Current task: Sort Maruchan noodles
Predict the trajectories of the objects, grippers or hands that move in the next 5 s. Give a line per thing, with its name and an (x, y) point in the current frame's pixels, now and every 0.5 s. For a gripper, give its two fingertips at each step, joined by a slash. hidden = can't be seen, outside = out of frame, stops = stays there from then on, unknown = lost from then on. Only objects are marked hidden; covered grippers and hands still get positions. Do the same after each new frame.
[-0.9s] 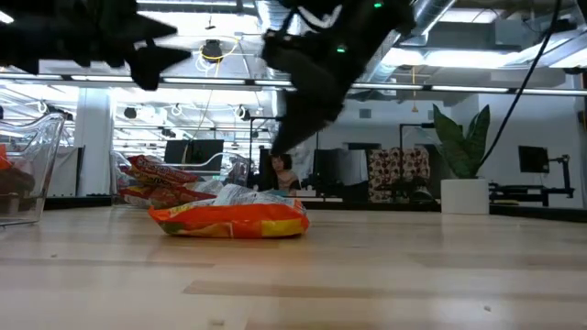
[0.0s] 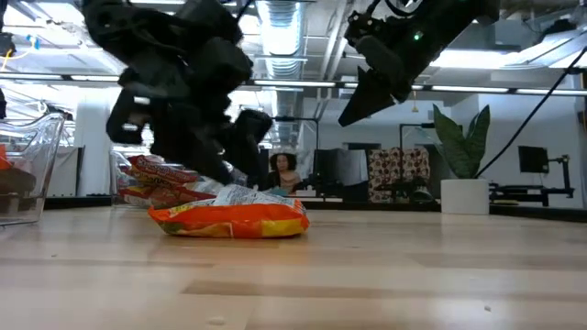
orange Maruchan noodle packet: (229, 214) (252, 210) (179, 159) (57, 45) hidden hidden hidden hidden hidden hidden hidden
robot's left gripper: (260, 177)/(229, 179) (254, 230)/(247, 233) (193, 142)/(193, 142) (40, 6)/(40, 6) outside outside outside outside (120, 32)/(120, 32) (120, 84)/(120, 84) (121, 72)/(121, 72)
robot's right gripper: (342, 121)/(342, 121) (340, 122)/(340, 122) (337, 120)/(337, 120) (324, 107)/(325, 107) (321, 106)/(321, 106) (321, 106)/(322, 106) (321, 105)/(321, 105) (316, 97)/(316, 98) (314, 95)/(315, 95) (318, 100)/(319, 100) (344, 91)/(345, 92)

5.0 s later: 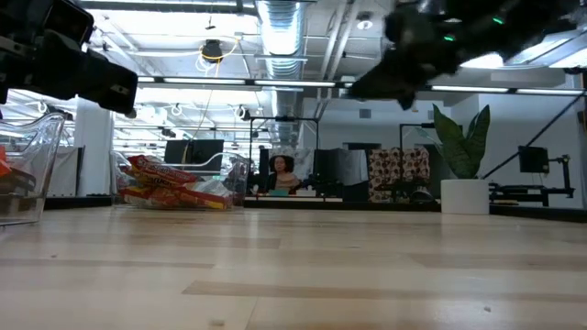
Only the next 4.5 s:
robot's left gripper: (121, 72)/(121, 72) (131, 79)/(131, 79) (133, 117)/(133, 117) (133, 66)/(133, 66) (131, 76)/(131, 76) stops
robot's right gripper: (344, 91)/(345, 92) (399, 98)/(398, 99) (418, 92)/(418, 92) (422, 130)/(420, 132) (439, 187)/(438, 188) (445, 197)/(443, 198) stops

